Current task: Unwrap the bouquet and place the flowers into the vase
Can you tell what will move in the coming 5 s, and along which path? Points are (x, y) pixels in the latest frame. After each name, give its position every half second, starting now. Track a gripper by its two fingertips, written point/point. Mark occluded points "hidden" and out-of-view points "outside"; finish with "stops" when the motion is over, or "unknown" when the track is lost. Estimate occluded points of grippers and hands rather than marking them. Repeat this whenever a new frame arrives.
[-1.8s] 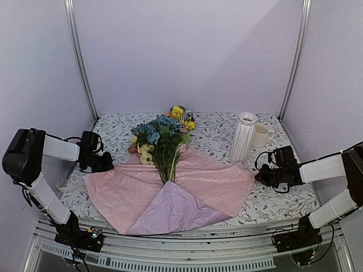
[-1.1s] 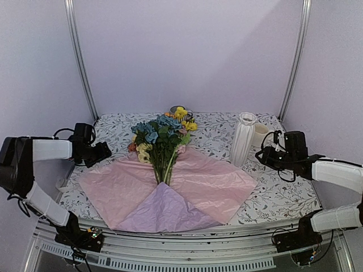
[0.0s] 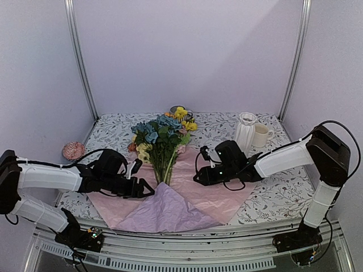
pink and purple wrapping paper: (167, 190) (167, 190) (167, 191) (167, 192) (167, 195) (168, 200) (168, 203) stops
yellow poppy stem: (176, 151) (176, 151) (176, 151) (176, 151) (176, 151) (176, 151) (176, 151) (177, 151) (178, 152) (182, 152) (182, 145)
robot's left gripper: (144, 194)/(154, 193) (154, 206)/(160, 206) (162, 209)/(165, 214) (159, 216)/(162, 224) (134, 168)/(147, 169) (135, 177)/(147, 177) (150, 185)/(157, 185) (160, 189)/(165, 189) (163, 188)/(168, 189) (166, 190)/(166, 191) (163, 179)/(164, 179)
robot's right gripper: (194, 178)/(199, 178) (191, 162)/(195, 162) (190, 163)/(194, 163) (184, 179)/(187, 179) (171, 234)/(172, 231) (178, 236)/(180, 232) (184, 190)/(188, 188) (186, 182)/(190, 180) (186, 181)/(191, 180) (187, 182)/(192, 181) (192, 172)/(198, 171)

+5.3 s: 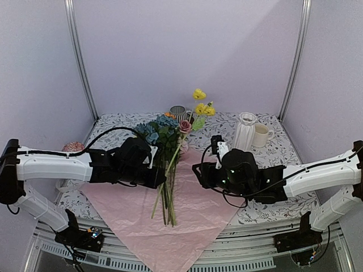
yellow poppy stem: (183, 140) (196, 159) (196, 148) (189, 122) (175, 97) (166, 85) (163, 84) (160, 82) (195, 64) (245, 41) (287, 23)
robot's left gripper: (165, 179)/(165, 179) (172, 193)/(173, 194) (176, 190)/(177, 190) (166, 176)/(166, 176) (155, 166)/(155, 166) (154, 166)/(154, 166) (151, 168)/(151, 168) (152, 169)/(152, 169) (149, 164)/(152, 172) stops
robot's right gripper: (193, 167)/(199, 167) (192, 168)/(198, 169) (203, 170)/(209, 172) (193, 143)/(201, 144) (172, 137)/(177, 131) (151, 135)/(155, 127) (151, 133)/(156, 128) (148, 127)/(149, 126) (192, 110)/(192, 110) (263, 55)/(264, 55) (273, 47)/(274, 47)

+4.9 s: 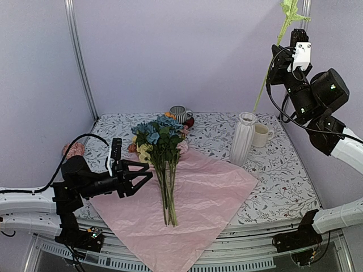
yellow poppy stem: (288, 20) (275, 51) (262, 82) (267, 90) (274, 95) stops
large pink rose stem: (175, 168) (175, 168) (175, 168) (175, 168) (175, 168) (175, 168) (175, 168) (175, 168) (177, 168) (181, 168) (185, 166)
robot's left gripper: (148, 166)/(152, 174) (148, 167)/(152, 174) (149, 168)/(154, 175) (151, 168)/(156, 175) (156, 170)/(162, 176) (161, 170)/(168, 172) (159, 178)/(166, 179) (170, 184)/(173, 185) (171, 188)/(174, 189) (173, 191)/(175, 192) (173, 184)/(173, 185)
robot's right gripper: (274, 47)/(275, 47) (257, 62)/(258, 62) (240, 94)/(257, 95) (245, 107)/(263, 108) (242, 138)/(254, 138) (209, 167)/(217, 163) (187, 178)/(197, 176) stops

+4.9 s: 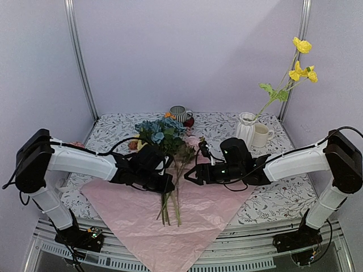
large pink rose stem: (183, 167) (188, 167) (189, 171) (188, 171) (187, 170) (185, 170) (185, 171) (185, 169) (181, 164) (177, 153) (176, 141)
small dusty pink rose stem: (180, 167) (183, 165) (183, 173) (182, 173) (180, 173) (178, 174) (178, 174) (178, 174) (176, 173) (171, 164) (169, 154)
robot's left gripper: (173, 188)/(173, 188) (172, 177)/(172, 177) (169, 189)/(174, 191) (172, 190)/(178, 192) (169, 188)/(174, 191) (165, 187)/(172, 191) (165, 185)/(171, 188) (165, 187)/(169, 190) (166, 188)/(167, 188) (164, 177)/(164, 177) (162, 169)/(163, 170)
robot's right gripper: (185, 177)/(195, 176) (190, 169)/(199, 172) (193, 170)/(200, 176) (193, 170)/(200, 176) (186, 188)/(192, 192) (178, 197)/(183, 200) (178, 200)/(183, 202) (177, 200)/(182, 202) (173, 201)/(177, 203) (169, 204)/(172, 205) (175, 191)/(178, 191)

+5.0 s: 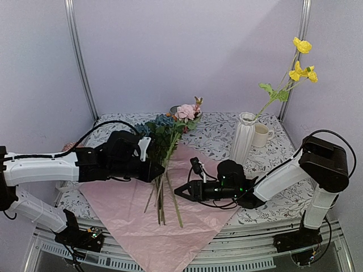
large pink rose stem: (176, 141) (175, 144) (174, 149) (174, 154) (175, 160) (174, 162) (163, 137) (153, 127) (153, 119) (157, 114) (157, 110)
small dusty pink rose stem: (169, 154) (170, 154) (170, 159) (171, 164) (173, 165) (175, 165) (176, 165) (174, 169) (174, 175) stops
robot's left gripper: (163, 170)/(163, 170) (161, 175)/(161, 175) (163, 178)/(164, 178) (164, 182)/(164, 182) (161, 193)/(162, 193) (157, 196)/(157, 196) (152, 187)/(152, 188) (144, 173)/(145, 174) (146, 169)/(146, 169) (151, 169)/(151, 170) (150, 169)/(150, 169)
robot's right gripper: (175, 192)/(178, 193) (164, 177)/(169, 177) (162, 188)/(166, 189) (166, 189)/(167, 190) (170, 188)/(170, 188) (174, 186)/(175, 186) (174, 188)/(175, 188) (166, 187)/(170, 190) (174, 166)/(183, 168) (161, 162)/(167, 156) (149, 149)/(154, 144)

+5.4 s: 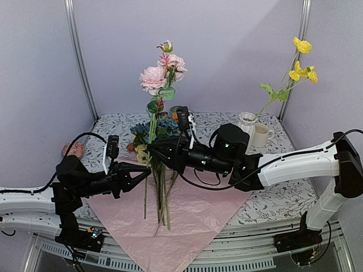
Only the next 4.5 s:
large pink rose stem: (157, 108) (186, 101) (258, 52) (267, 39) (258, 49) (251, 73) (252, 85) (252, 96) (252, 99) (252, 99)
robot's left gripper: (150, 170)/(150, 170) (149, 168)/(151, 181) (142, 166)/(146, 180) (142, 163)/(146, 177) (141, 164)/(144, 177) (142, 167)/(146, 179) (143, 169)/(148, 180) (146, 170)/(154, 176) (159, 185)/(165, 187) (166, 190)/(172, 192)
robot's right gripper: (148, 147)/(150, 145) (176, 140)/(176, 140) (250, 81)/(250, 81) (265, 57)/(265, 57) (253, 74)/(254, 74) (243, 102)/(252, 103) (236, 106)/(250, 108) (205, 138)/(217, 134) (183, 171)/(195, 170) (186, 168)/(198, 168)

